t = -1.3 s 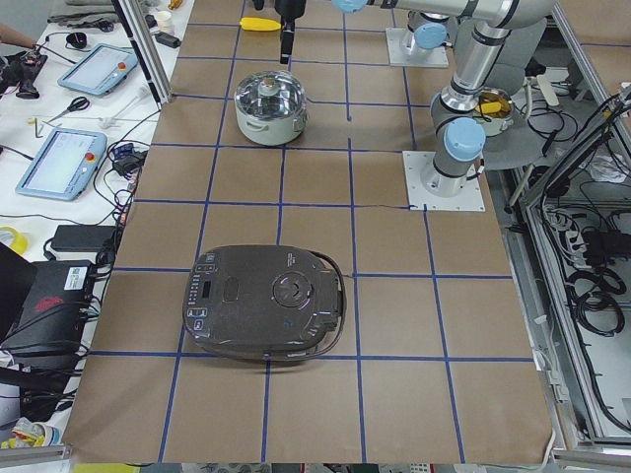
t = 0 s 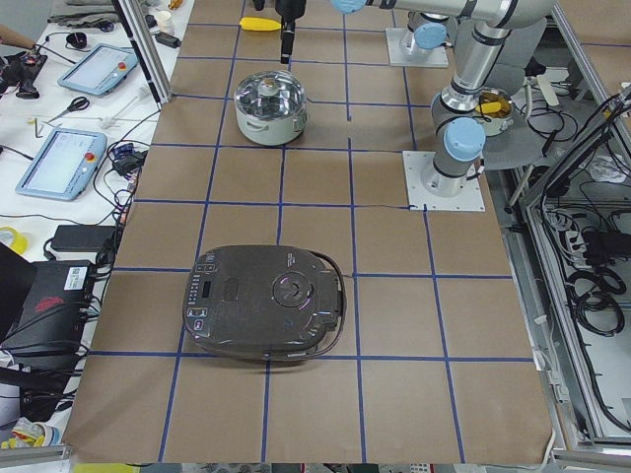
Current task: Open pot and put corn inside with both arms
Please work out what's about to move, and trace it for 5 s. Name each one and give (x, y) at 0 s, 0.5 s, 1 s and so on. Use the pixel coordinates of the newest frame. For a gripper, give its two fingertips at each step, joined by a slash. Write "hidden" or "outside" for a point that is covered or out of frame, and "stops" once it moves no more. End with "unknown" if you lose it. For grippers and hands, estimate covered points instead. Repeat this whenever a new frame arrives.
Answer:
glass pot lid: (269, 94) (269, 94) (269, 94) (269, 94) (269, 94) (269, 94) (269, 94) (269, 94) (266, 92) (264, 91) (263, 112)
right gripper: (284, 64)/(285, 56) (282, 64)/(283, 56) (280, 64)/(281, 56) (276, 71)/(277, 62) (270, 79)/(271, 70) (265, 87)/(266, 78) (264, 92)/(265, 83) (265, 94)/(266, 86) (263, 91)/(264, 84) (260, 88)/(261, 83) (259, 109)/(260, 104)

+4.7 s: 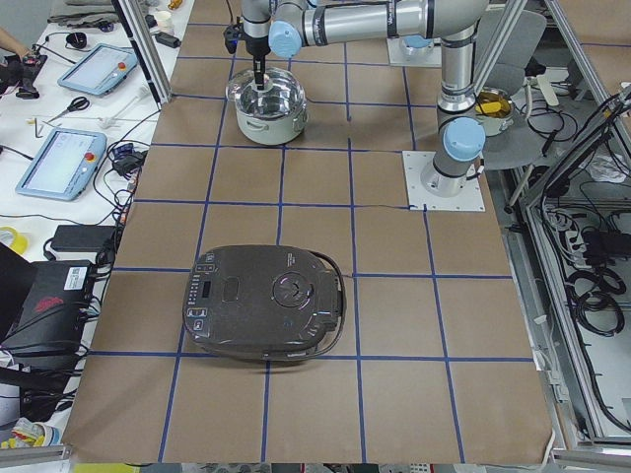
glass pot lid: (262, 91) (263, 131) (264, 172) (266, 194) (268, 198) (271, 202) stops
yellow corn cob: hidden hidden hidden (259, 28) (256, 34) (253, 40) (251, 43) hidden hidden (271, 111) (271, 111)
right gripper: (259, 87)/(260, 82) (258, 128)/(260, 123) (258, 170)/(259, 164) (259, 193)/(260, 186) (262, 196)/(263, 190) (265, 199)/(266, 193) (266, 201)/(266, 194) (264, 199)/(265, 191) (262, 198)/(263, 187) (267, 145)/(268, 134) (276, 93)/(276, 83)
left gripper: outside outside outside (259, 34)/(259, 28) (256, 40)/(256, 34) (254, 46)/(254, 40) (256, 59)/(256, 53) (265, 80)/(265, 74) (273, 102)/(273, 96) outside outside

